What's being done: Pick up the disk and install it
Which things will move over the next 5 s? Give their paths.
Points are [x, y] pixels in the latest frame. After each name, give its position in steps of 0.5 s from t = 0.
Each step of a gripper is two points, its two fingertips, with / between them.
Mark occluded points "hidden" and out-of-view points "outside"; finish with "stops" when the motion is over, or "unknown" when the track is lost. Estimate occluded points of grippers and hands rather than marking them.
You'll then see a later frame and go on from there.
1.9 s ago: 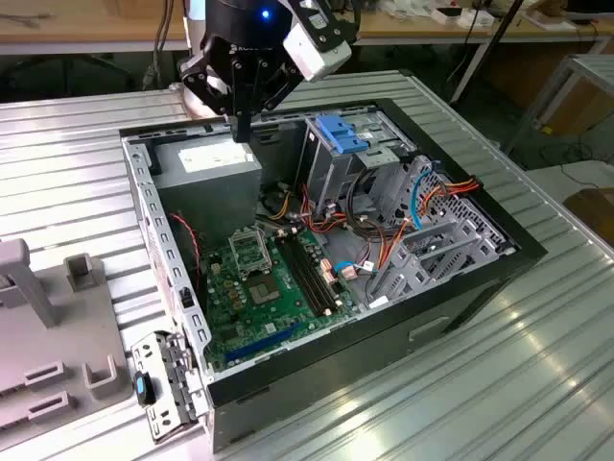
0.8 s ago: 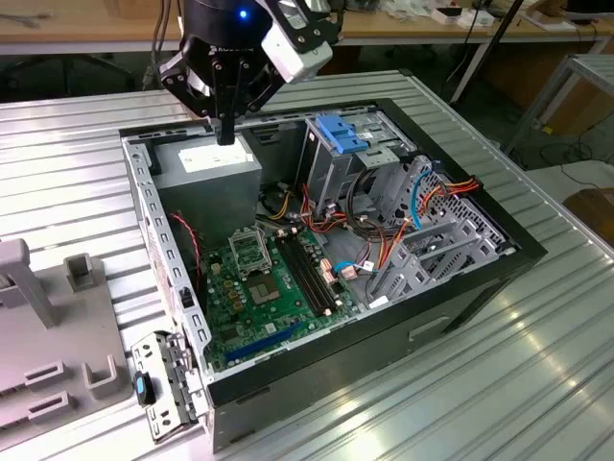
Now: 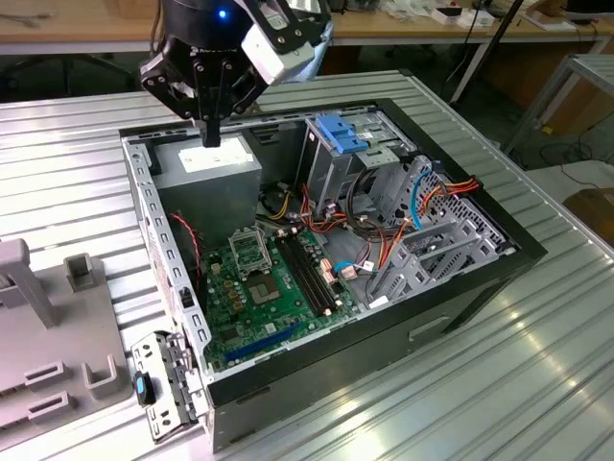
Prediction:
gripper: [215, 143]/[215, 143] [202, 145]/[201, 145] [187, 147]/[187, 147] [172, 149]/[171, 149] [155, 152]/[155, 152] [142, 154]/[142, 154] [130, 156]/[129, 156] [118, 158]/[118, 158] [101, 161]/[100, 161] [92, 162]/[91, 162] [81, 164]/[80, 164]

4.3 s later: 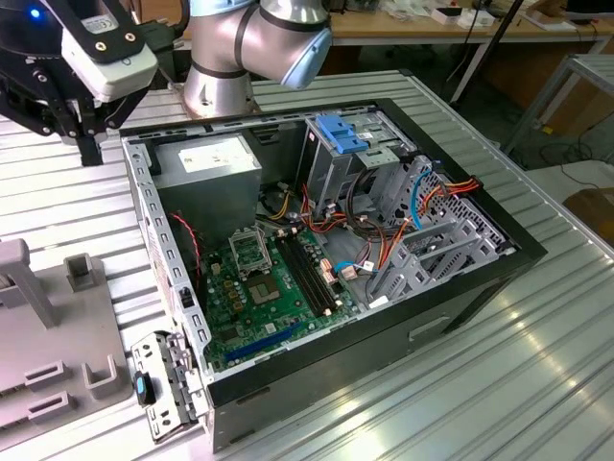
gripper: [96, 162]/[95, 162] [85, 163]/[85, 163] [73, 166]/[72, 166] [61, 168]/[60, 168] [49, 169]/[48, 170] [35, 172]/[34, 172] [26, 173]/[25, 173] [17, 175]/[16, 175] [3, 177]/[3, 177] outside outside

